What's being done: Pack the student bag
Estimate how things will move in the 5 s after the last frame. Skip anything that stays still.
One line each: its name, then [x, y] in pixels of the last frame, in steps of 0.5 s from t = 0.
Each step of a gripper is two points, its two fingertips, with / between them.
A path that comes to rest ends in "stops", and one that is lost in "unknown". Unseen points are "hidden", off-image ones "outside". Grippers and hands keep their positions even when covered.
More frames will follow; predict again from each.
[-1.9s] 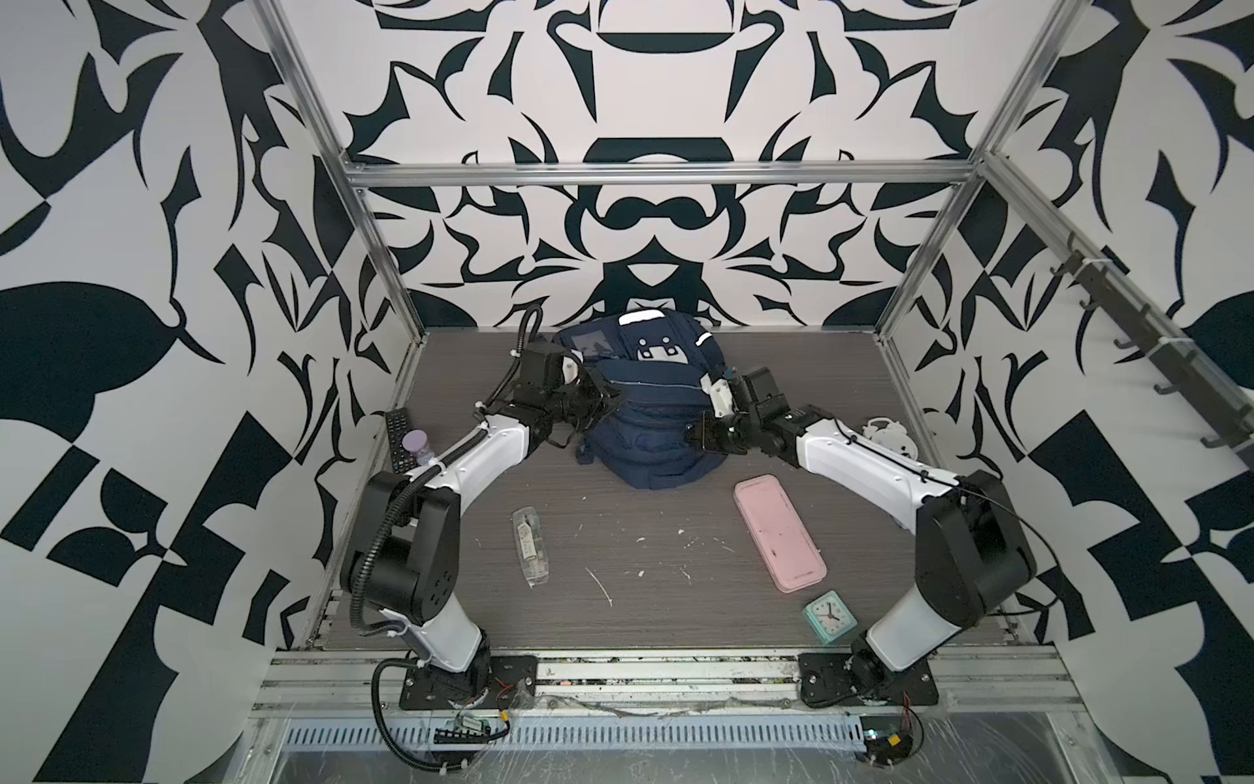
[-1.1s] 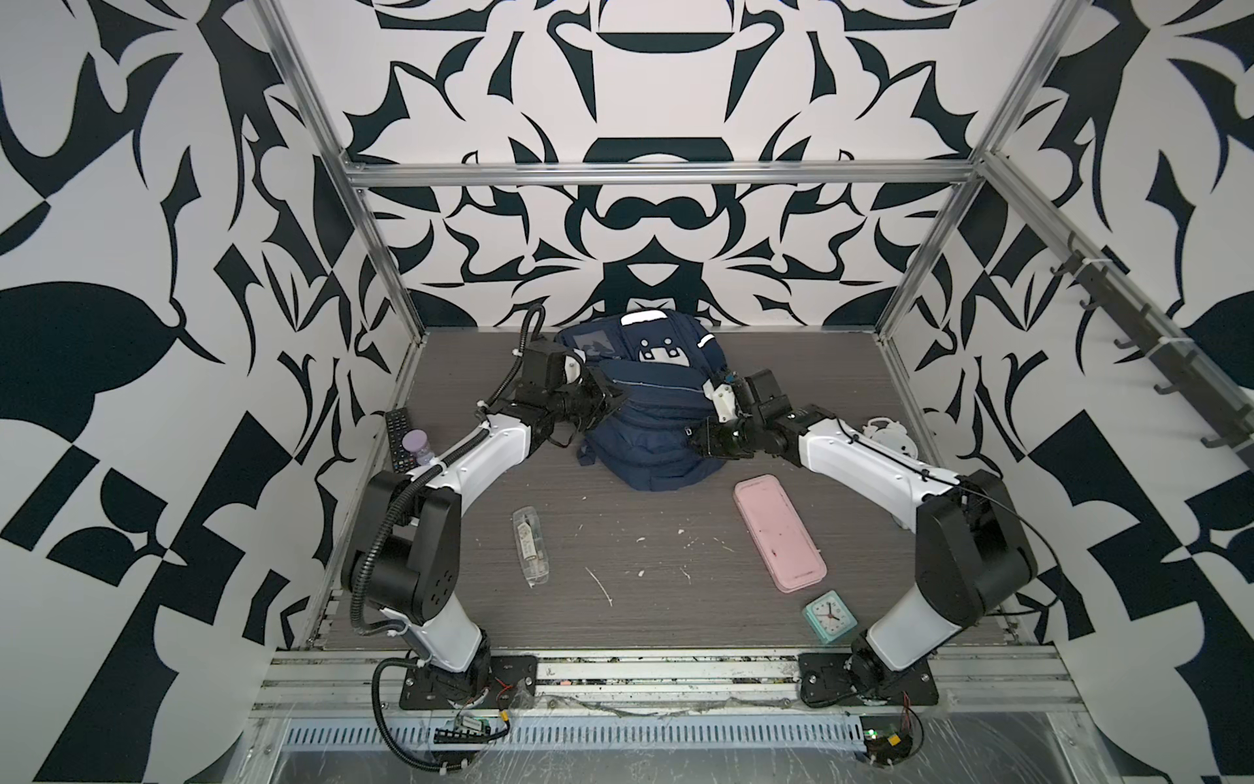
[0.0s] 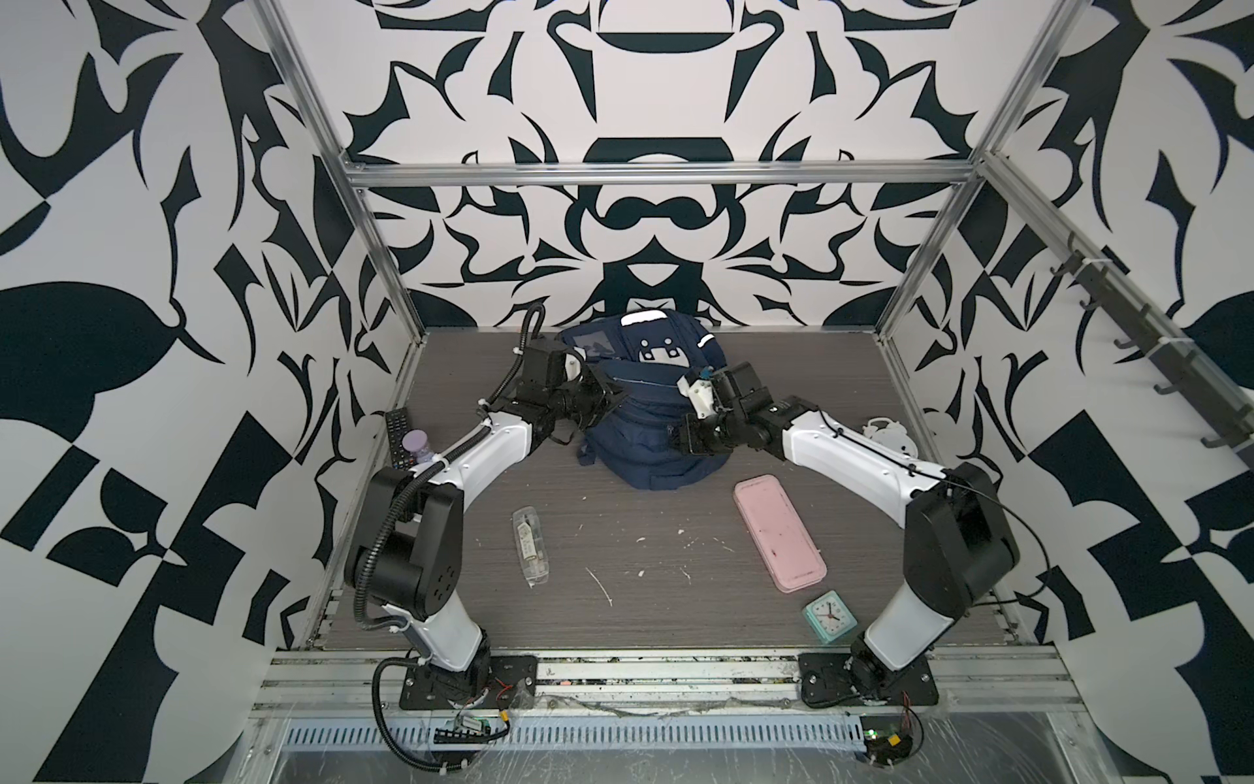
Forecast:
navy blue backpack: [647, 398] [648, 396] [653, 397] [663, 396] [669, 396] [670, 400] [655, 405] [641, 410] [627, 413] stops
left gripper: [617, 392]/[613, 400] [617, 393]/[613, 401] [597, 395]/[593, 403] [590, 396]/[586, 404] [594, 394]/[591, 402] [596, 390]/[592, 398] [581, 401]/[577, 409] [566, 412]/[562, 420] [554, 423]/[550, 430] stops
right gripper: [676, 435]/[680, 443] [641, 434]/[645, 442] [654, 436]/[658, 443] [691, 435]/[695, 443] [698, 435]/[702, 443] [690, 439]/[694, 447] [653, 436]/[657, 444] [617, 433]/[621, 441] [587, 432]/[591, 440] [592, 436]/[596, 443] [633, 440]/[636, 449]

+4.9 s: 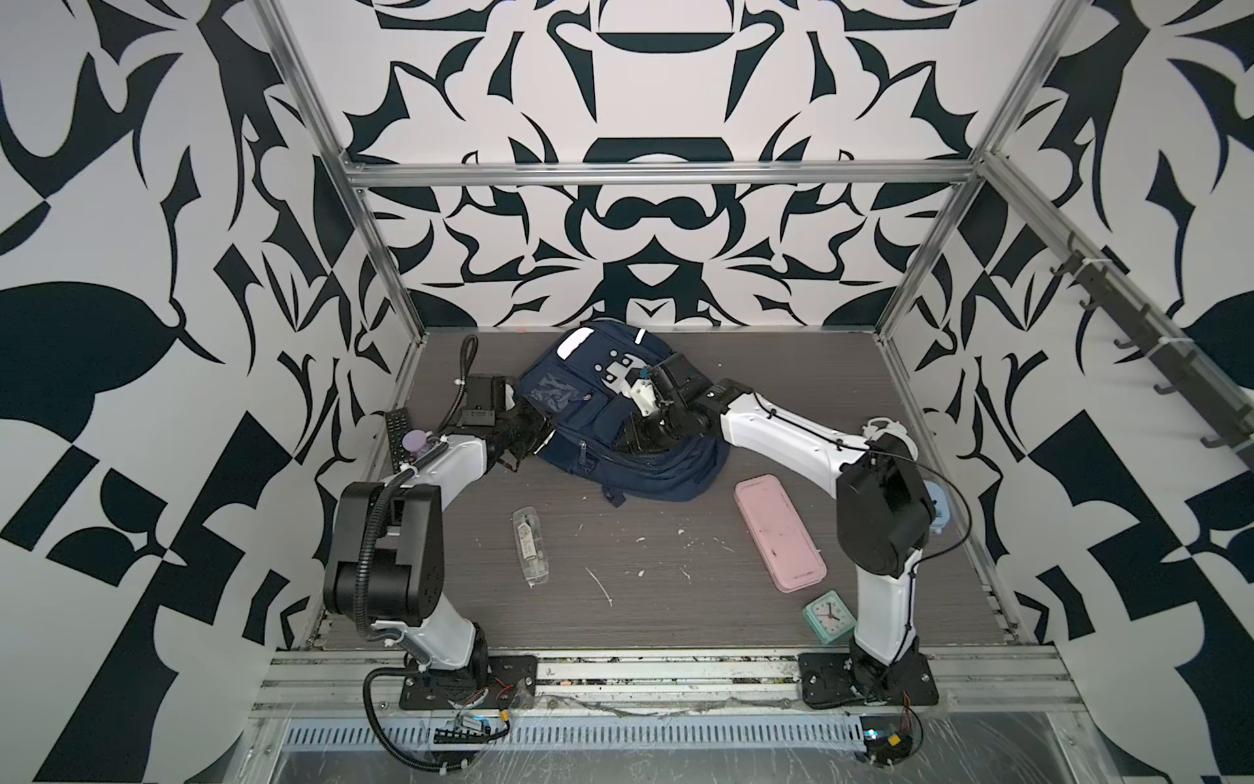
pink pencil case: [780, 533] [780, 533] [780, 533] [780, 533] [768, 534] [756, 534] stops
left gripper: [551, 423]/[547, 431] [597, 431]/[594, 442] [643, 438]/[641, 452] [690, 445]/[688, 463] [724, 472]/[721, 488] [744, 480]/[740, 496] [741, 489]/[735, 501] [734, 507]/[725, 516] [731, 515]/[721, 523] stops
right gripper: [623, 437]/[627, 445] [671, 452]/[673, 463] [718, 467]/[718, 482] [766, 482]/[764, 500] [755, 505]/[752, 520] [754, 510]/[750, 525] [761, 512]/[756, 526] [759, 519]/[762, 532] [752, 521]/[766, 535] stops

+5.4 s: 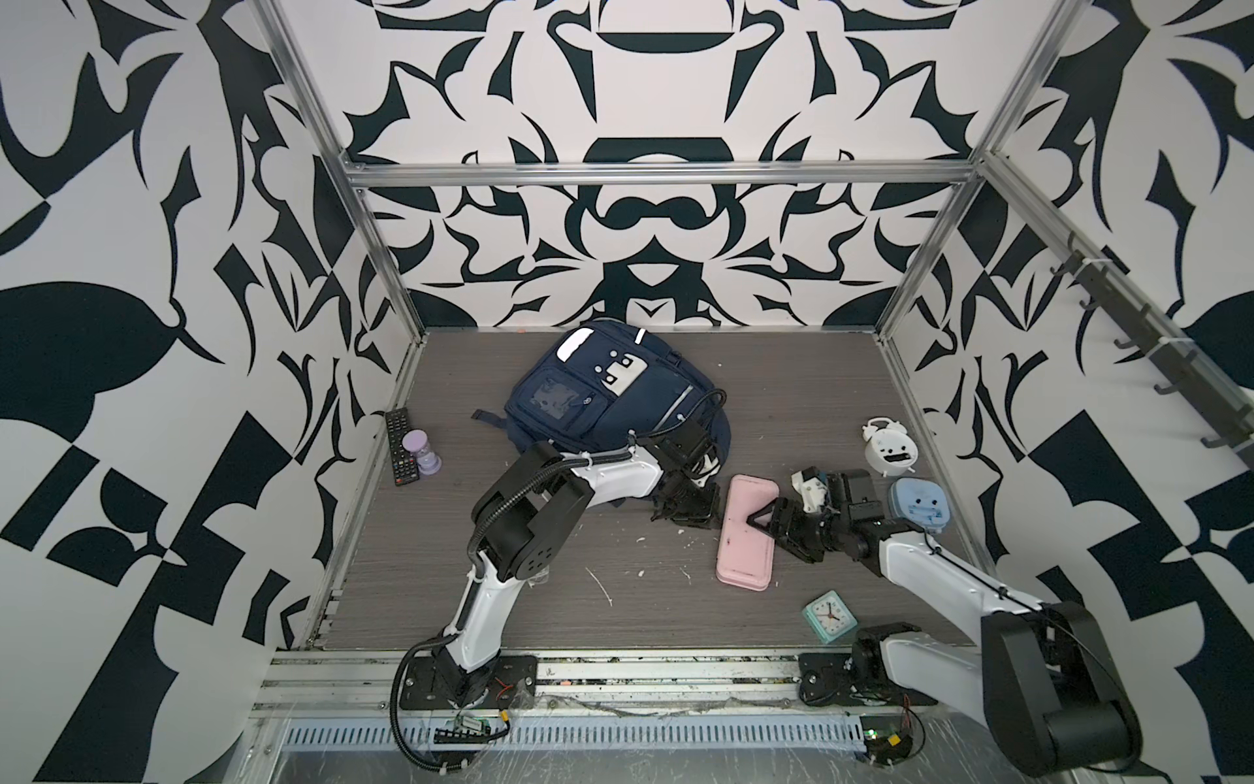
pink pencil case: [747, 531] [749, 527] [750, 525] [749, 521] [751, 502] [751, 468] [749, 459] [747, 456] [746, 451] [731, 436] [687, 404]
left gripper: [723, 519]/[713, 527] [723, 519]/[713, 527] [723, 519]/[713, 527] [723, 510]/[712, 518] [719, 479]/[706, 485] [694, 457]/[679, 459] [682, 466]/[666, 465] [688, 464]/[673, 461] [693, 451]/[679, 447] [685, 415]/[672, 411] [669, 389]/[657, 385]
right gripper: [749, 517]/[766, 533] [746, 514]/[765, 529] [746, 513]/[765, 528] [749, 513]/[766, 527] [750, 495]/[768, 509] [751, 463]/[771, 479] [749, 453]/[770, 470] [747, 449]/[769, 468] [746, 443]/[767, 463] [731, 428]/[752, 447] [687, 395]/[707, 413]

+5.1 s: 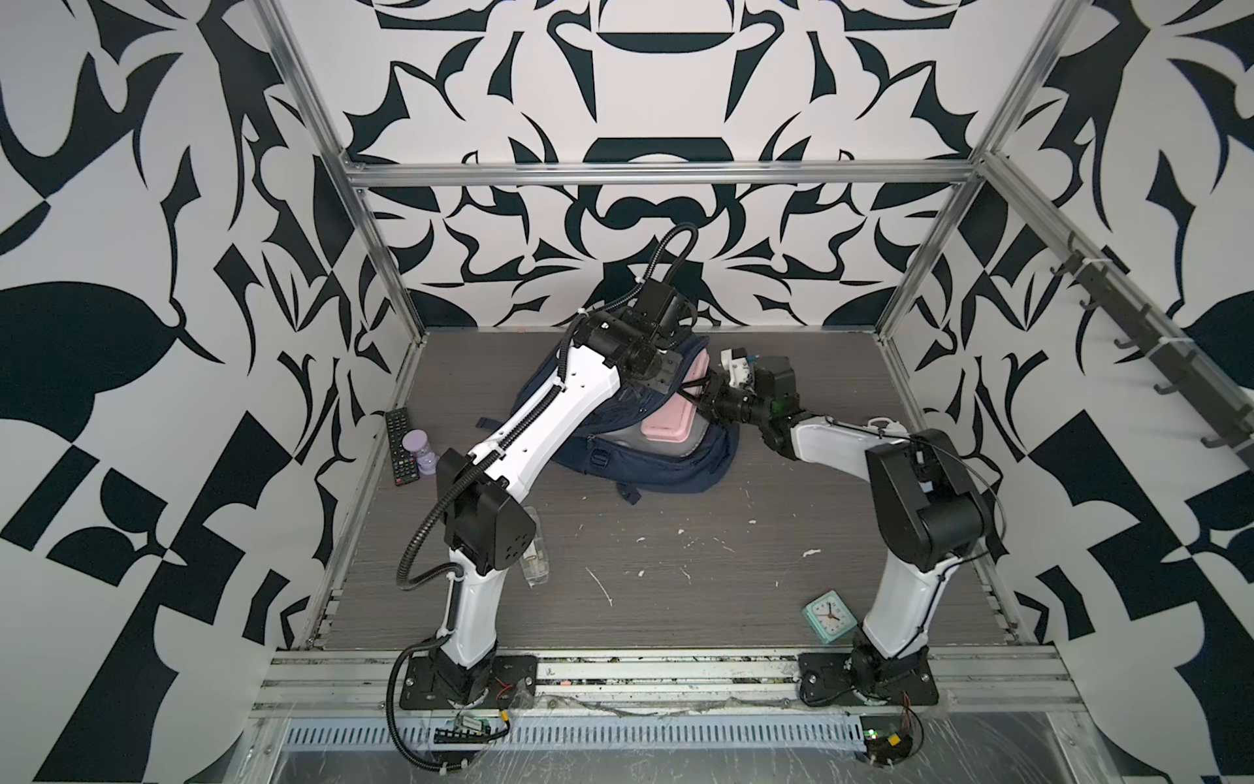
left gripper: [666, 384]/[654, 380] [663, 379]/[652, 376] [660, 374]/[649, 372] [659, 373]/[648, 372] [659, 373]/[647, 371] [675, 390]/[663, 388] [696, 412]/[684, 410] [659, 420]/[647, 419] [602, 417]/[590, 419] [605, 434]/[595, 438] [609, 451]/[600, 457]
right gripper: [678, 388]/[698, 406] [667, 386]/[683, 402] [656, 384]/[668, 398] [654, 396]/[668, 407] [651, 407]/[668, 416] [691, 419]/[700, 434] [743, 431]/[741, 455] [721, 442]/[721, 463] [678, 461]/[682, 476] [683, 453]/[686, 466] [687, 446]/[691, 457]

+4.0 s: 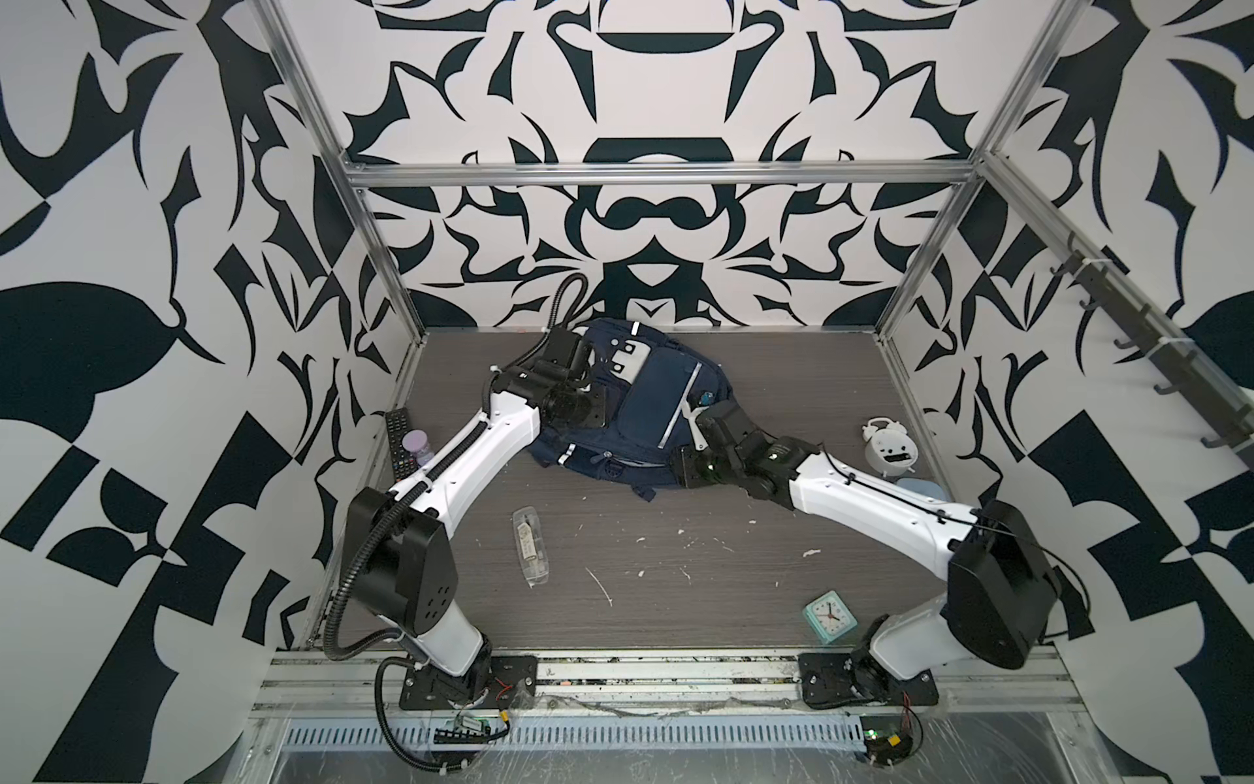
left gripper: [602, 417]/[590, 419] [605, 434]/[595, 438] [609, 451]/[600, 457] [613, 468]/[605, 476] [615, 465]/[607, 473] [594, 448]/[588, 456] [581, 436]/[575, 444] stops
right gripper: [678, 461]/[682, 476] [683, 453]/[686, 466] [687, 446]/[691, 457] [692, 439]/[696, 447] [682, 439]/[686, 446] [652, 447]/[658, 455] [632, 454]/[638, 461] stops

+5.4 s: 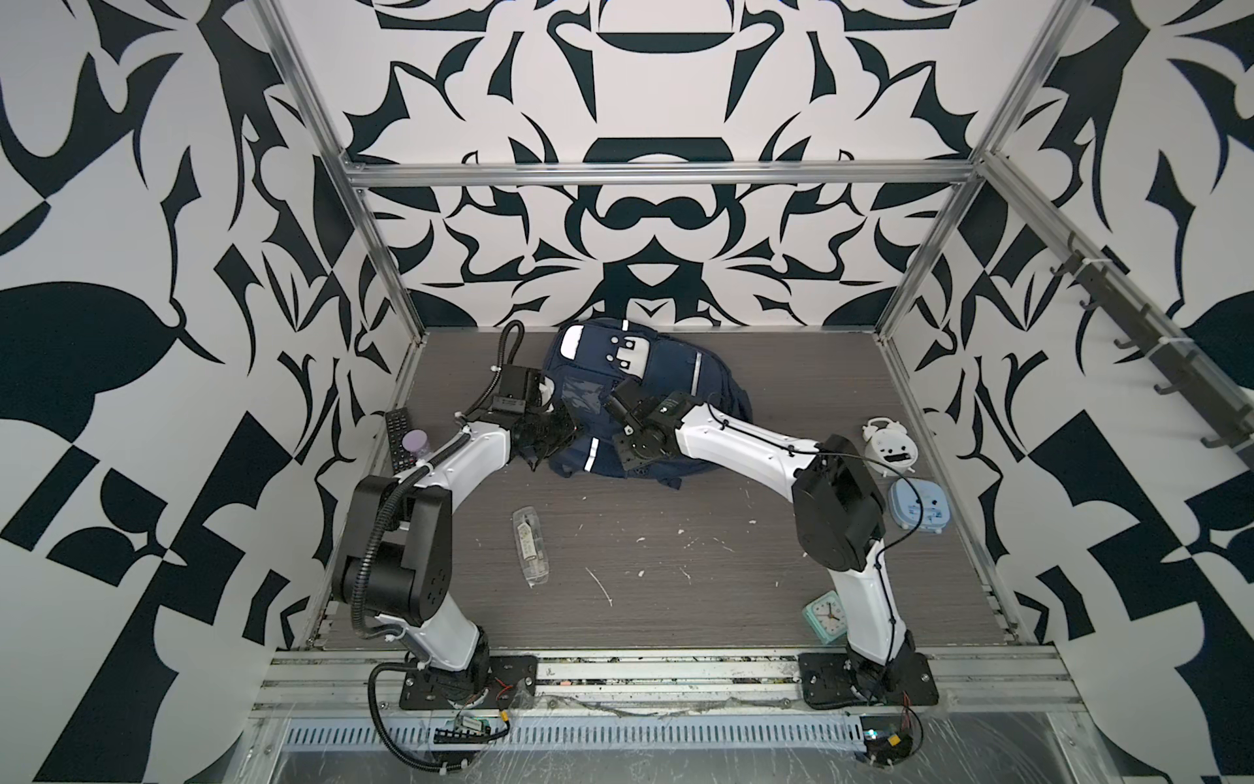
left gripper: [578, 429]/[572, 437] [578, 429]/[572, 437] [578, 429]/[572, 437] [573, 428]/[567, 436] [567, 427]/[562, 435] [561, 417]/[555, 424] [562, 390]/[556, 398] [581, 423]/[573, 434] [590, 439]/[581, 450] [586, 437]/[578, 447] [570, 426]/[564, 436]
right gripper: [621, 455]/[631, 463] [623, 456]/[633, 463] [632, 455]/[639, 461] [658, 457]/[663, 464] [686, 460]/[692, 468] [689, 461]/[695, 469] [652, 466]/[658, 474] [627, 466]/[632, 474] [620, 464]/[626, 472] [631, 461]/[637, 468] [677, 454]/[683, 461]

